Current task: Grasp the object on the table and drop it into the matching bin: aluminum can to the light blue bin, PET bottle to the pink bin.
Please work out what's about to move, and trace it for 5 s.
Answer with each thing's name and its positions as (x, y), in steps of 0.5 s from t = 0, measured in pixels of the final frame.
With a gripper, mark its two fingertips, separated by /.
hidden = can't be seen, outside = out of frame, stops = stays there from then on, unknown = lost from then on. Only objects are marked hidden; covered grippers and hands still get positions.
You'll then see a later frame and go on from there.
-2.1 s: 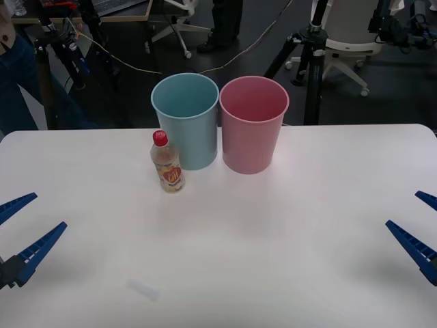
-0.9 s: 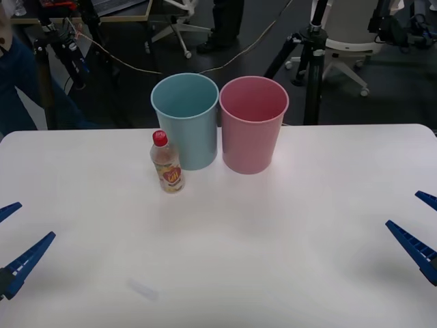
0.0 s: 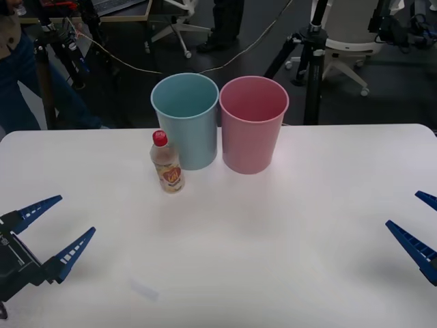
PET bottle with red cap: (167, 163) (167, 163) (167, 163) (167, 163) (167, 163) (167, 163) (167, 163) (167, 163) (169, 161) (166, 164) (157, 172)
left gripper: (61, 197)/(94, 228) (95, 190)/(125, 220) (115, 179)/(144, 207) (128, 171)/(157, 197) (138, 164)/(168, 189) (147, 158)/(178, 180) (156, 150)/(186, 172) (164, 145)/(193, 166) (170, 146)/(191, 161) (169, 153)/(182, 162) (160, 161)/(174, 170)

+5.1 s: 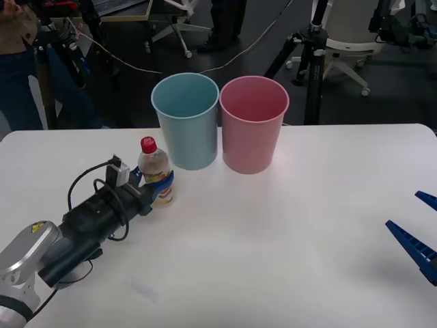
PET bottle with red cap: (156, 173) (135, 174) (117, 158) (125, 118) (162, 82) (212, 47) (243, 44) (256, 46) (263, 48) (270, 50) (264, 74)
left gripper: (159, 162)/(173, 172) (139, 163)/(154, 173) (124, 149)/(139, 158) (133, 113)/(150, 122) (170, 77)/(187, 86) (219, 41)/(235, 50) (249, 41)/(263, 48) (261, 42)/(275, 49) (269, 43)/(283, 50) (277, 44)/(291, 51) (272, 39)/(295, 51)

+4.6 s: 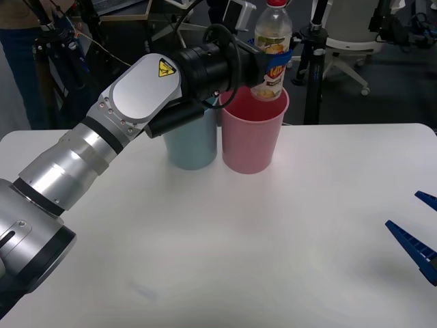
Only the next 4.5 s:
PET bottle with red cap: (272, 51) (262, 80) (251, 110) (247, 124) (246, 126) stops
left gripper: (279, 44)/(292, 51) (270, 38)/(295, 51) (262, 32)/(298, 50) (248, 27)/(286, 47) (230, 22)/(265, 44) (209, 19)/(241, 42) (174, 25)/(204, 51) (125, 42)/(152, 74) (80, 69)/(105, 103) (55, 121)/(85, 151)

